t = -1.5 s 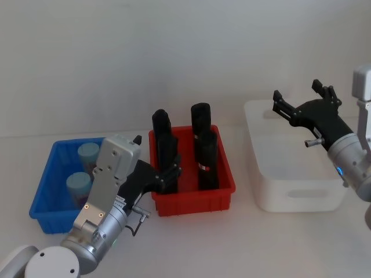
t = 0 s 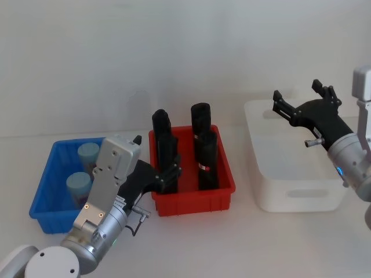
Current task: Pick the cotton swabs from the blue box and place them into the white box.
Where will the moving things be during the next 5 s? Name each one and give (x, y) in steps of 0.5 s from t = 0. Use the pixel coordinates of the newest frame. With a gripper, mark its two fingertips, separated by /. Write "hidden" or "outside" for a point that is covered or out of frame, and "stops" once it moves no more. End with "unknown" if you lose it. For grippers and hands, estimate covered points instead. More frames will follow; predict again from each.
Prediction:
cotton swab jar with light blue lid: (81, 191) (81, 191) (81, 191) (81, 191) hidden hidden (81, 191) (81, 191) (82, 189) (84, 185) (86, 182)
robot's left gripper: (139, 141)/(176, 158) (139, 141)/(176, 158) (138, 141)/(176, 158) (126, 137)/(163, 151) (104, 140)/(140, 151) (82, 150)/(117, 160) (66, 164)/(100, 172) (59, 176)/(93, 182) (60, 179)/(93, 185) (69, 179)/(90, 182) (71, 168)/(93, 172)

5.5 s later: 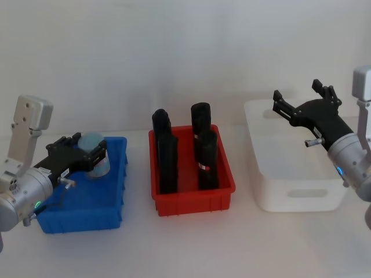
cotton swab jar with light blue lid: (94, 155) (122, 139) (154, 136) (169, 136) (173, 136) stops
robot's left gripper: (79, 139)/(101, 146) (108, 120)/(129, 131) (143, 114)/(163, 128) (159, 112)/(178, 127) (163, 112)/(183, 127) stops
robot's right gripper: (276, 94)/(313, 83) (276, 94)/(313, 83) (276, 94)/(313, 83) (274, 95)/(311, 83) (258, 102)/(292, 86) (234, 115)/(265, 93) (209, 135)/(234, 107) (185, 162)/(204, 128) (182, 171)/(200, 138) (188, 166)/(207, 134) (184, 160)/(204, 128)

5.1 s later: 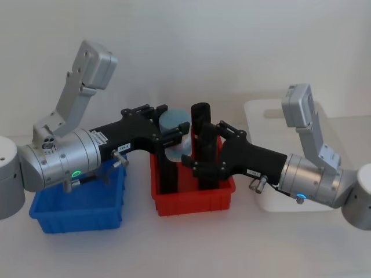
cotton swab jar with light blue lid: (176, 136) (176, 136) (176, 136) (177, 135) (181, 133) (189, 131) (215, 123) (249, 117) (283, 119) (292, 134) (294, 152)
robot's right gripper: (183, 159)/(202, 127) (177, 157)/(196, 126) (169, 153)/(189, 123) (164, 144)/(177, 124) (165, 141)/(179, 123) (172, 139)/(186, 122) (200, 129)/(216, 115) (235, 121)/(253, 110) (270, 122)/(289, 113) (295, 129)/(325, 121) (304, 130)/(337, 122)

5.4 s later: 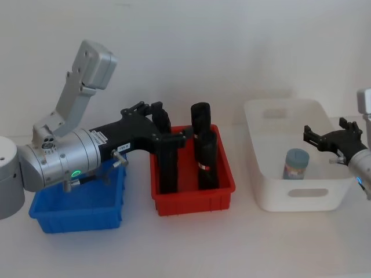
robot's left gripper: (160, 108)/(189, 132) (157, 112)/(188, 135) (151, 122)/(184, 144) (145, 132)/(180, 152) (139, 141)/(177, 158) stops
robot's right gripper: (306, 129)/(340, 121) (303, 132)/(337, 124) (294, 142)/(329, 133) (285, 153)/(320, 142) (275, 163)/(312, 151) (271, 168)/(309, 155) (272, 168)/(309, 154) (262, 166)/(298, 152) (237, 161)/(268, 145) (213, 159)/(241, 142) (198, 157)/(223, 140)

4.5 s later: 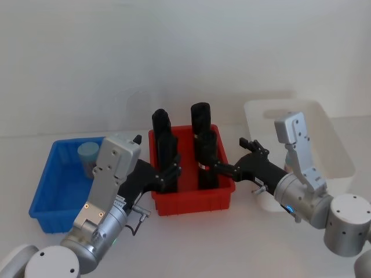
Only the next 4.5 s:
black roll of garbage bags: (208, 160) (208, 160) (206, 160) (205, 149) (210, 126) (229, 112) (257, 112) (260, 130) (263, 147) (266, 164)
robot's right gripper: (213, 159)/(241, 142) (198, 157)/(223, 140) (193, 150)/(208, 140) (193, 138)/(204, 131) (199, 108)/(210, 101) (221, 91)/(232, 85) (248, 95)/(261, 89) (263, 107)/(276, 102) (261, 114)/(287, 105) (260, 117)/(294, 105)

